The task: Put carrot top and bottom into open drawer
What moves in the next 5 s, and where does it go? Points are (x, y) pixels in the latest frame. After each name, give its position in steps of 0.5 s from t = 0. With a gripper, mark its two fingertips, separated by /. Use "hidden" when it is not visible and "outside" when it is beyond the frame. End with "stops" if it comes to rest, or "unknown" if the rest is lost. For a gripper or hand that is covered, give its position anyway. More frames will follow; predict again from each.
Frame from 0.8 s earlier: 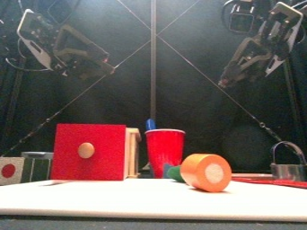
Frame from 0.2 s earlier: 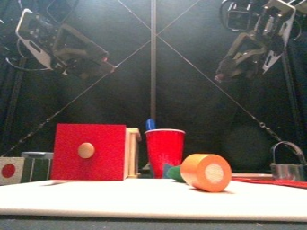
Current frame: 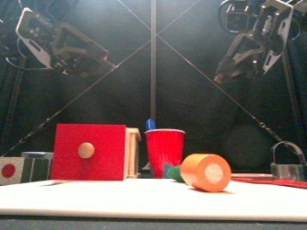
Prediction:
toy carrot top with green stem: (191, 172) (191, 172) (191, 172) (191, 172) (191, 172) (191, 170) (159, 131) (133, 100) hidden hidden hidden
robot's left gripper: (111, 61)/(101, 46) (111, 61)/(101, 46) (106, 68)/(95, 54) (88, 66)/(73, 52) (83, 61)/(67, 48) stops
robot's right gripper: (221, 62)/(219, 78) (220, 68)/(228, 97) (204, 101)/(232, 127) (178, 140)/(215, 158) (174, 161)/(215, 176) (178, 163)/(216, 175) (157, 127)/(185, 140) (101, 97)/(121, 113) (95, 103)/(118, 121) (97, 101)/(121, 120) (179, 102)/(213, 123)

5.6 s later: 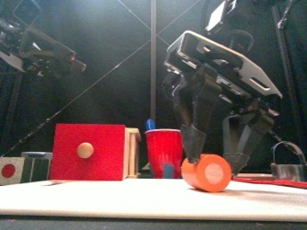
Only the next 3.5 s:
orange toy carrot bottom: (206, 173) (204, 173) (133, 108) (114, 121) hidden hidden hidden hidden
robot's left gripper: (83, 64)/(69, 51) (83, 65)/(68, 52) (83, 65)/(69, 52) (83, 65)/(69, 52) (83, 66)/(69, 53) (83, 66)/(70, 54) (86, 67)/(75, 52) (86, 69)/(77, 53)
robot's right gripper: (185, 148)/(229, 168) (184, 159)/(222, 174) (119, 93)/(142, 110) (98, 111)/(120, 125) (95, 108)/(119, 124) (92, 93)/(116, 111) (131, 63)/(141, 87) (186, 70)/(184, 89)

